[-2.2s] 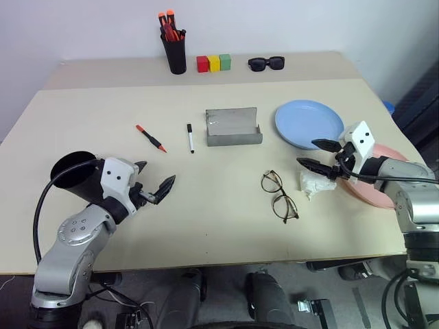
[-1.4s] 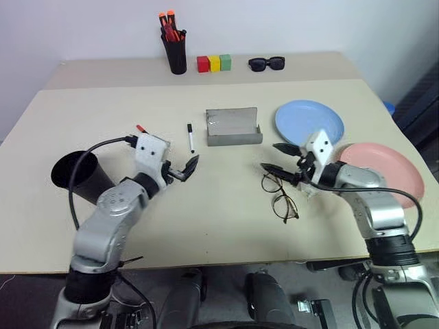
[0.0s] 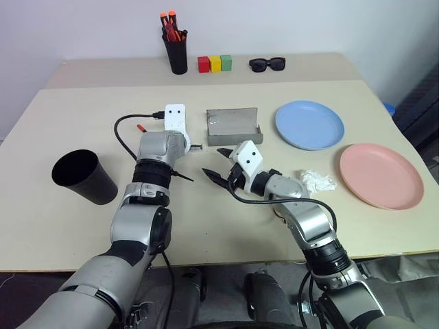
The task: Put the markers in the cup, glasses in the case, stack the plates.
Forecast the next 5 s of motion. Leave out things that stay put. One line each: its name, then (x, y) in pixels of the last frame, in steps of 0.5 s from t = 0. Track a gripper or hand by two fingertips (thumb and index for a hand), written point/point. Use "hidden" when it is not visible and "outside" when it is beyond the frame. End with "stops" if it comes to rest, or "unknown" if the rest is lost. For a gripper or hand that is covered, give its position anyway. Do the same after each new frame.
white marker with black cap: hidden hidden (55, 80) (38, 121) (47, 140) (48, 138) hidden hidden hidden hidden hidden
black marker with red cap: (151, 138) (151, 138) (151, 138) (151, 138) (151, 138) (151, 138) (151, 138) (151, 138) (151, 138) hidden (120, 73)
left gripper: (183, 139)/(195, 139) (126, 113)/(133, 112) (60, 96)/(68, 94) (44, 135)/(52, 133) (52, 153)/(60, 151) (50, 154)/(66, 149) (56, 131)/(101, 122) (101, 111)/(140, 106) (135, 140)/(154, 135) (147, 128)/(153, 126) (122, 83)/(128, 82)
right gripper: (217, 149)/(202, 169) (218, 146)/(205, 167) (218, 142)/(208, 165) (213, 145)/(205, 169) (215, 148)/(207, 172) (213, 150)/(206, 174) (214, 147)/(206, 171) (216, 139)/(205, 161) (217, 139)/(205, 161) (216, 147)/(206, 170) (217, 152)/(208, 175)

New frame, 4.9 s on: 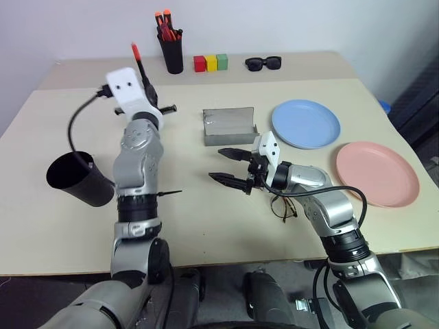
black marker with red cap: (142, 71) (33, 82) (33, 123) (87, 165) hidden (92, 169) stops
grey glasses case: (233, 127) (233, 127) (233, 127) (233, 127) (233, 127) (233, 127) (233, 128) (232, 135) (223, 163) (217, 178) (217, 178)
left gripper: (143, 78)/(147, 77) (40, 104)/(50, 102) (37, 141)/(47, 138) (37, 143)/(82, 135) (101, 107)/(144, 112) (209, 124)/(227, 144) (221, 134)/(234, 150) (223, 148)/(228, 155) (212, 175)/(215, 184) (216, 186)/(222, 206) (221, 191)/(231, 218)
right gripper: (217, 151)/(209, 174) (217, 155)/(208, 178) (212, 151)/(204, 175) (213, 151)/(205, 175) (218, 152)/(210, 175) (244, 154)/(233, 176) (282, 150)/(265, 169) (285, 151)/(267, 170) (282, 159)/(267, 177) (284, 171)/(271, 189) (287, 180)/(275, 196)
human hand: outside outside outside outside outside (415, 77)/(409, 84) (408, 75)/(402, 82) (404, 73)/(398, 81) stops

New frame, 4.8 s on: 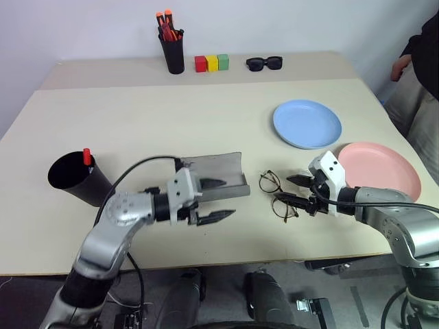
grey glasses case: (217, 178) (217, 178) (217, 178) (217, 178) (217, 178) (217, 178) (217, 178) (217, 179) (217, 184) (221, 190) (221, 190)
round-framed eyeglasses: (280, 196) (280, 196) (280, 194) (255, 186) (231, 177) (219, 177) (217, 180) (217, 180) (213, 182) hidden hidden
left gripper: (227, 182)/(236, 210) (211, 203)/(224, 228) (207, 197)/(220, 223) (191, 198)/(206, 221) (176, 199)/(193, 219) (171, 195)/(189, 214) (185, 172)/(189, 175) (197, 139)/(200, 141) (197, 159)/(200, 161) (200, 180)/(203, 183) (211, 178)/(213, 180)
right gripper: (286, 178)/(274, 195) (289, 184)/(277, 197) (282, 187)/(280, 191) (256, 179)/(254, 182) (230, 171)/(229, 174) (222, 163)/(220, 176) (227, 156)/(224, 179) (246, 159)/(241, 182) (268, 158)/(261, 180) (285, 141)/(275, 160) (296, 139)/(292, 147)
human hand: (401, 73)/(395, 81) (409, 77)/(403, 84) (409, 77)/(403, 84) (408, 76)/(402, 83) (407, 74)/(402, 82) (408, 75)/(402, 82) (412, 77)/(406, 85) (415, 81)/(409, 88) (435, 99)/(429, 104) outside outside

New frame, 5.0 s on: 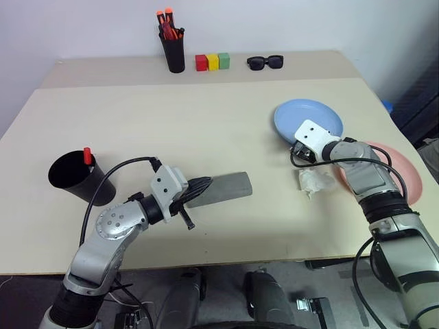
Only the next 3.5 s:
blue plate: (309, 125) (324, 113) (380, 152) (389, 173) stops
crumpled white tissue: (317, 183) (317, 183) (317, 183) (317, 183) (318, 181) (359, 171) (385, 174) (384, 180)
left gripper: (211, 178)/(213, 180) (217, 170)/(220, 173) (234, 175)/(236, 178) (236, 184)/(238, 187) (236, 184)/(238, 187) (236, 183)/(239, 186) (226, 176)/(228, 178) (204, 160)/(207, 162)
right gripper: (296, 139)/(292, 147) (310, 132)/(306, 139) (364, 170)/(360, 178) (345, 165)/(331, 184) (327, 173)/(319, 185) (363, 173)/(358, 179) (380, 154)/(365, 169) (361, 136)/(339, 159)

